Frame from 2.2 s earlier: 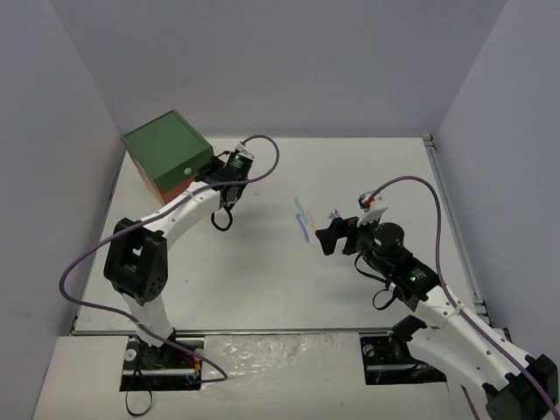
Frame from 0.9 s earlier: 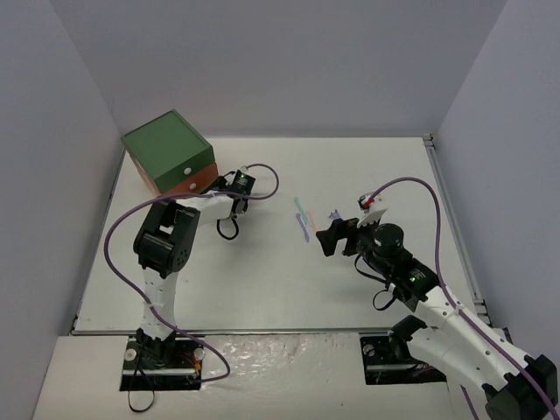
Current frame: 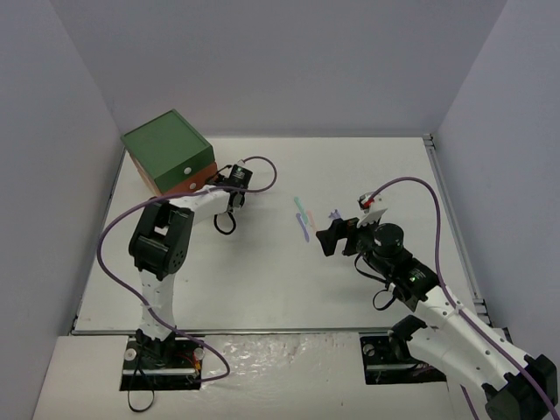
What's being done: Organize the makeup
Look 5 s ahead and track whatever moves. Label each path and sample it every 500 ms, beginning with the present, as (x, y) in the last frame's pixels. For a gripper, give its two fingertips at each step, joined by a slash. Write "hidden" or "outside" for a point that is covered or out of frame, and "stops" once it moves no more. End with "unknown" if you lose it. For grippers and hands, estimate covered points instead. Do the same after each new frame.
yellow drawer: (185, 186) (185, 187) (194, 197) (194, 197) (194, 197) (196, 199) (203, 206) (208, 212) stops
robot's left gripper: (200, 200)/(201, 201) (209, 208)/(210, 209) (216, 219)/(220, 222) (202, 182)/(220, 195) (206, 192)/(223, 205) (209, 199)/(224, 212) (220, 210)/(236, 221) (226, 217)/(242, 229) (220, 185)/(247, 197) (178, 191)/(214, 197) (176, 204)/(211, 211)
robot's right gripper: (318, 232)/(347, 224) (319, 232)/(347, 223) (318, 232)/(347, 223) (318, 232)/(347, 223) (319, 232)/(347, 223) (319, 232)/(347, 223) (319, 232)/(347, 223) (319, 232)/(347, 223) (316, 235)/(345, 227) (324, 218)/(351, 217) (344, 212)/(363, 213)

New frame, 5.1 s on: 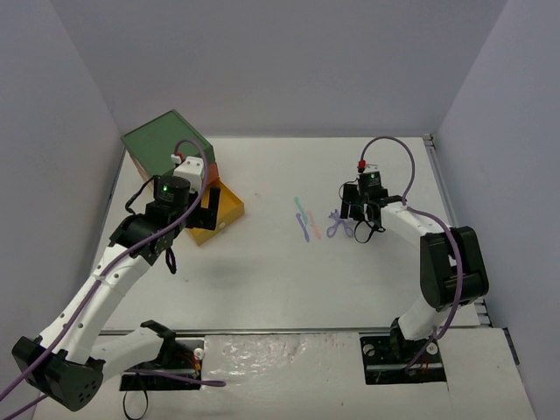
purple eyelash curler: (339, 224) (339, 224) (337, 223) (329, 221) (306, 219) (283, 216) (278, 216) (274, 215) (271, 214) hidden hidden
robot's left gripper: (176, 204)/(212, 211) (178, 204)/(214, 211) (180, 205)/(215, 212) (187, 207)/(221, 215) (231, 210)/(261, 220) (259, 214)/(282, 224) (269, 217)/(275, 219) (270, 221)/(275, 223) (267, 221)/(269, 222) (221, 201)/(223, 201) (199, 197)/(209, 201)
robot's right gripper: (345, 214)/(363, 215) (344, 225)/(359, 226) (340, 223)/(352, 224) (338, 225)/(341, 225) (306, 214)/(308, 213) (279, 215)/(281, 214) (278, 216)/(280, 215) (277, 214)/(279, 213) (273, 219)/(290, 210) (303, 211)/(332, 204) (314, 219)/(344, 213)

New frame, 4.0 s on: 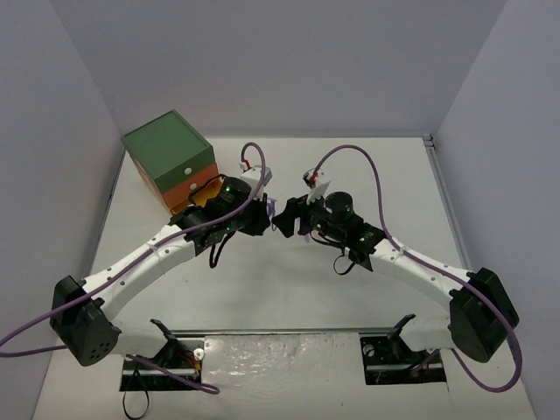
purple eyelash curler: (270, 213) hidden hidden hidden hidden hidden hidden (202, 210) stops
robot's left gripper: (267, 221)/(269, 222) (221, 201)/(223, 201) (199, 197)/(209, 201) (216, 186)/(240, 191) (209, 191)/(230, 193) (223, 213)/(241, 219) (232, 226)/(246, 230) (238, 194)/(263, 195) (274, 217)/(297, 217) (289, 219)/(311, 219) (287, 225)/(304, 226)
robot's right gripper: (273, 219)/(290, 210) (303, 211)/(332, 204) (314, 219)/(344, 213) (317, 222)/(347, 216) (322, 220)/(352, 215) (322, 222)/(352, 217) (322, 222)/(352, 217) (322, 222)/(352, 217) (324, 224)/(354, 220) stops

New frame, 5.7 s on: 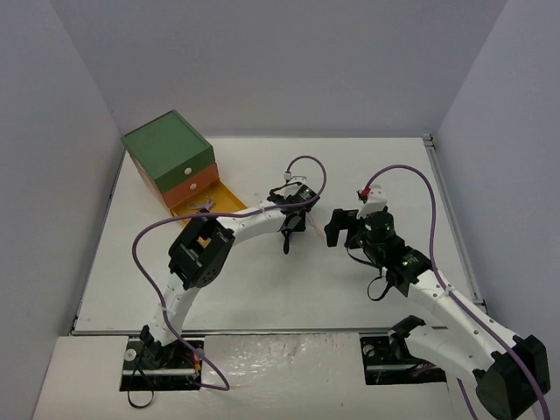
pink eyebrow razor: (315, 225) (315, 225) (315, 225) (315, 225) (315, 225) (316, 225) (318, 227) (283, 228) (274, 229) (271, 230) (253, 227)
robot's left gripper: (288, 226)/(295, 227) (285, 226)/(287, 227) (234, 189)/(237, 190) (204, 192)/(224, 201) (184, 189)/(216, 194) (174, 210)/(210, 213) (189, 209)/(222, 210) (229, 212)/(256, 211) (255, 209)/(272, 208) (264, 209)/(269, 209) (262, 212)/(264, 212)
robot's right gripper: (326, 227)/(356, 224) (326, 227)/(356, 224) (325, 229)/(355, 226) (313, 223)/(341, 219) (311, 230)/(331, 225) (309, 221)/(321, 218) (314, 221)/(317, 220) (279, 223)/(281, 221) (267, 221)/(270, 219) (264, 220)/(267, 218) (258, 228)/(276, 212)

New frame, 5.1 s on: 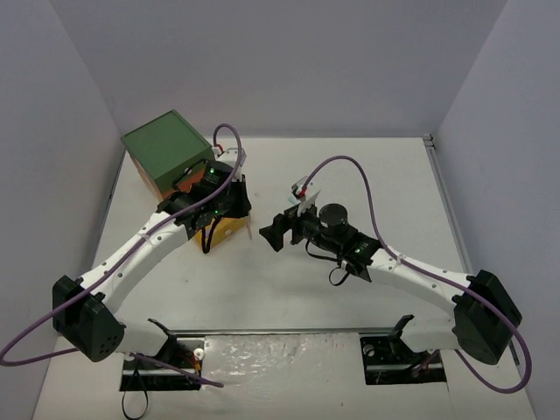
pink eyebrow razor: (248, 226) (210, 205) (207, 220) (207, 220) (207, 220) hidden hidden hidden hidden (207, 220) (207, 220)
mint green eyebrow razor: (298, 207) (298, 207) (298, 207) (298, 207) (300, 207) (286, 218) (267, 231) (264, 231) (262, 230) hidden (215, 213)
robot's left gripper: (248, 206)/(250, 206) (208, 186)/(213, 187) (193, 179)/(221, 187) (178, 202)/(213, 205) (185, 221)/(219, 222) (208, 219)/(239, 215) (232, 218)/(258, 214) (248, 212)/(261, 209) (258, 210)/(260, 210) (225, 186)/(227, 187) (200, 192)/(218, 202)
robot's right gripper: (261, 229)/(284, 210) (293, 219)/(321, 207) (294, 211)/(318, 202) (290, 214)/(307, 206) (295, 204)/(297, 203) (279, 232)/(281, 231) (258, 220)/(260, 218) (257, 220)/(259, 218) (254, 221)/(263, 213) (264, 226)/(290, 208) (292, 228)/(321, 213)

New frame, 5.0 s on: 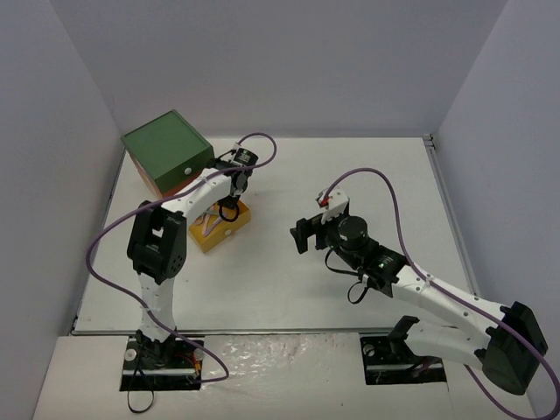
yellow drawer: (213, 218) (213, 218) (213, 218) (207, 213) (196, 201) (188, 191) (185, 187) stops
mint green eyebrow razor: (215, 213) (211, 225) hidden hidden hidden hidden hidden hidden hidden hidden hidden
robot's left gripper: (200, 192)/(218, 202) (226, 207)/(253, 211) (233, 241)/(260, 249) (223, 227)/(249, 235) (214, 211)/(240, 218) (207, 205)/(232, 212) (205, 200)/(229, 209) (203, 195)/(227, 206) (201, 193)/(224, 205) (217, 193)/(240, 207) (153, 168)/(194, 170)
robot's right gripper: (292, 228)/(321, 213) (302, 228)/(332, 214) (306, 230)/(336, 217) (308, 231)/(338, 219) (308, 231)/(338, 219) (308, 231)/(338, 219) (309, 231)/(338, 219) (309, 231)/(339, 219) (309, 231)/(338, 219) (311, 228)/(341, 216) (350, 191)/(389, 188)

